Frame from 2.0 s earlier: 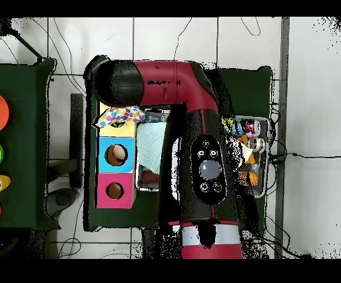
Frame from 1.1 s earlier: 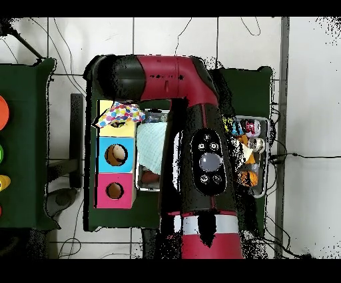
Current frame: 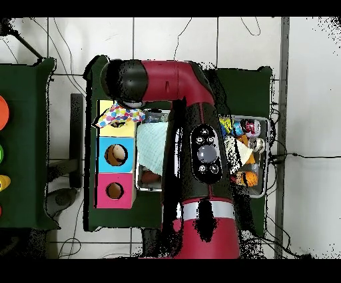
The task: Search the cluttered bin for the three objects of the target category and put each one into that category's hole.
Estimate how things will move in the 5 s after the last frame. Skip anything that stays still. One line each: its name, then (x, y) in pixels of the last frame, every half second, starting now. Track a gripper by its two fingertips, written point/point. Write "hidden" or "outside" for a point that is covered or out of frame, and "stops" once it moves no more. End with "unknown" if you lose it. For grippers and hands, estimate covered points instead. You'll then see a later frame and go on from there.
gripper: (142, 86)/(142, 86) (141, 87)/(141, 87) (141, 87)/(141, 87) (136, 88)/(136, 88) (133, 88)/(133, 88) (130, 89)/(130, 89) (128, 89)/(128, 89) stops

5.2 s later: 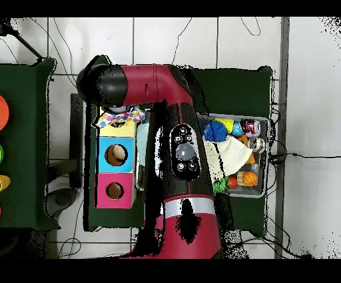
gripper: (128, 92)/(128, 92) (128, 95)/(128, 95) (128, 95)/(128, 95) (128, 95)/(128, 95) (128, 95)/(128, 95) (128, 95)/(128, 95) (127, 95)/(127, 95) (124, 100)/(124, 100) (121, 105)/(121, 105) stops

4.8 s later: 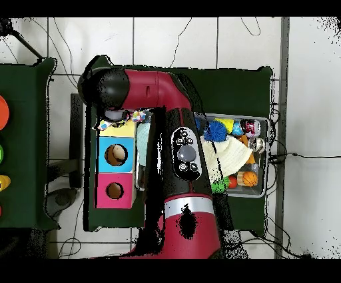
gripper: (121, 108)/(121, 108) (121, 108)/(121, 108) (122, 110)/(122, 110) (123, 113)/(123, 113) (123, 114)/(123, 114) (124, 115)/(124, 115) (125, 114)/(125, 114) (124, 111)/(124, 111) stops

